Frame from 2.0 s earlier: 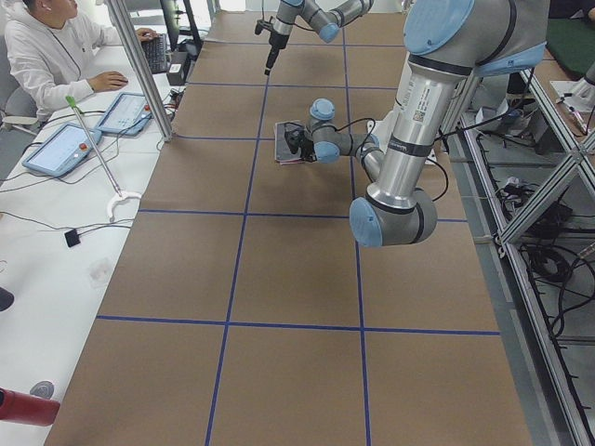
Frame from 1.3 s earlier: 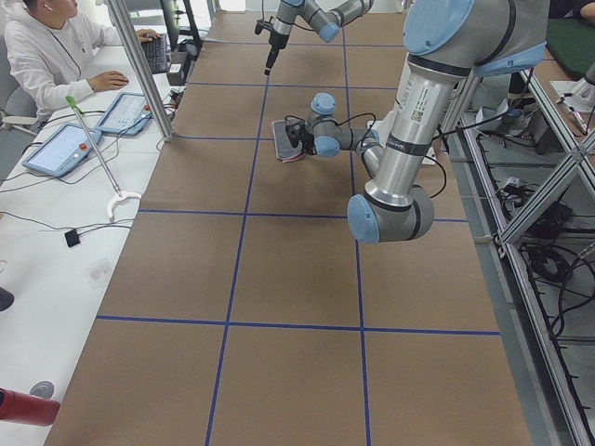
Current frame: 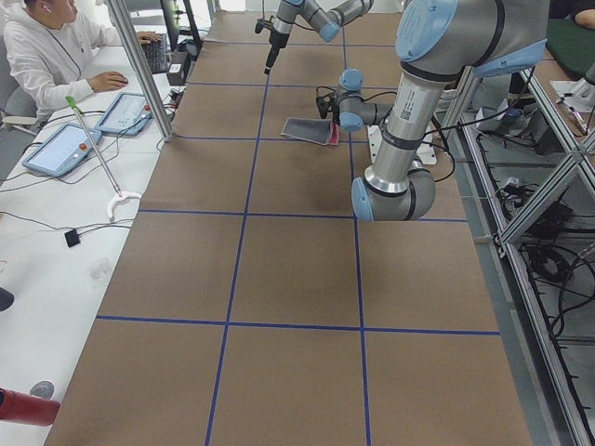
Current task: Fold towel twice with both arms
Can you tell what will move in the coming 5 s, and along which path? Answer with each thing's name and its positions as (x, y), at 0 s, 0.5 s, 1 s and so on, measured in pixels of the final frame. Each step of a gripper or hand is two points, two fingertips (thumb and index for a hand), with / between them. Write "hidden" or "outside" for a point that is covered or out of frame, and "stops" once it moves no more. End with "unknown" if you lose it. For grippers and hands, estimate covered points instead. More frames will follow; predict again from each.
hand on the left: (119, 77)/(127, 80) (119, 77)/(127, 80) (119, 77)/(127, 80) (119, 77)/(127, 80) (119, 77)/(127, 81) (110, 71)/(116, 75) (101, 64)/(105, 69) (84, 49)/(87, 50) (65, 31)/(67, 28) (54, 22)/(56, 16) (53, 22)/(56, 17)
robot's left gripper: (334, 121)/(334, 121) (335, 123)/(333, 116) (336, 130)/(332, 112) (321, 129)/(318, 110) (294, 148)/(295, 128) (262, 186)/(269, 165) (238, 213)/(248, 191) (231, 223)/(242, 200) stops
robot's right gripper: (267, 75)/(271, 67) (267, 75)/(271, 67) (267, 75)/(271, 67) (274, 81)/(280, 74) (294, 96)/(302, 92) (314, 107)/(323, 105) (330, 116)/(339, 113) (337, 123)/(344, 119) (338, 128)/(344, 123) (337, 130)/(343, 126) (337, 132)/(342, 129)

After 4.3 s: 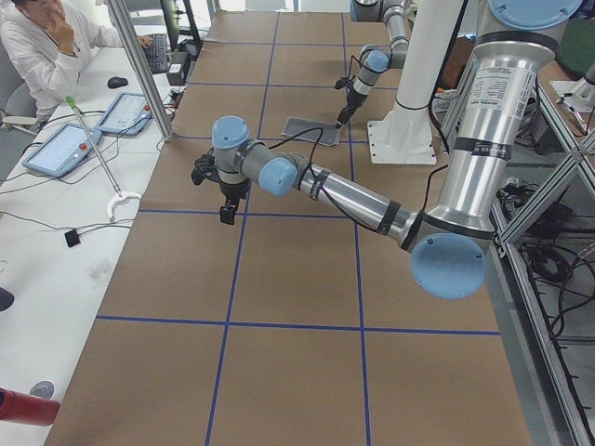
grey and pink towel: (311, 131) (311, 131) (311, 131) (311, 131) (308, 130) (302, 128) (295, 127) (287, 126) (283, 125) stops
hand on the left: (54, 21)/(56, 16) (54, 22)/(56, 16) (53, 23)/(56, 17) (53, 23)/(56, 18) (61, 34)/(64, 31) (76, 50)/(79, 53) (75, 71)/(78, 79) (40, 104)/(40, 113) (26, 117)/(24, 126) stops
hand on the right: (145, 45)/(152, 42) (145, 45)/(152, 42) (145, 45)/(152, 42) (145, 45)/(152, 42) (139, 44)/(145, 42) (129, 44)/(135, 42) (114, 48)/(119, 47) (88, 63)/(93, 64) (76, 70)/(81, 72) stops
robot's right gripper: (337, 129)/(343, 124) (337, 131)/(342, 128) (337, 132)/(340, 129) (336, 130)/(338, 129) (331, 125)/(332, 125) (314, 117)/(314, 117) (298, 115)/(298, 115) (286, 113)/(287, 113) (277, 117)/(277, 117) (271, 120)/(271, 120) (269, 119)/(269, 119)

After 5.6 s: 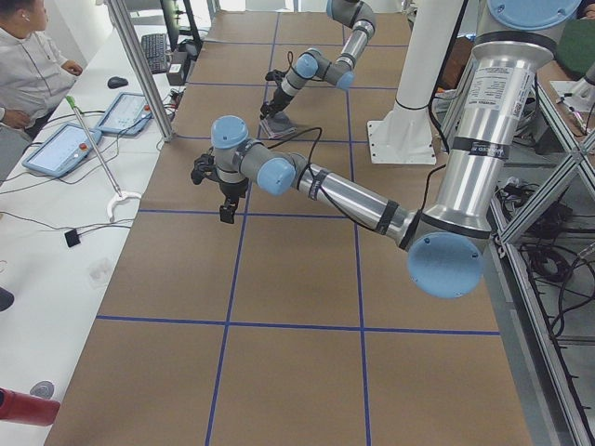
hand on the left: (27, 116)/(25, 125) (26, 115)/(26, 122) (25, 113)/(26, 120) (24, 104)/(24, 113) (26, 107)/(26, 115) (28, 109)/(28, 117) (31, 113)/(32, 121) stops
hand on the right: (75, 71)/(81, 72) (77, 69)/(82, 71) (79, 67)/(83, 70) (85, 61)/(90, 63) (84, 62)/(89, 65) stops
robot's left gripper: (230, 222)/(241, 199) (231, 223)/(242, 200) (225, 228)/(236, 204) (203, 274)/(219, 247) (201, 323)/(219, 289) (231, 348)/(244, 311) (254, 354)/(263, 316) stops
robot's right gripper: (262, 119)/(270, 117) (255, 111)/(267, 106) (251, 70)/(259, 62) (260, 26)/(261, 15) (281, 1)/outside (294, 1)/outside stops

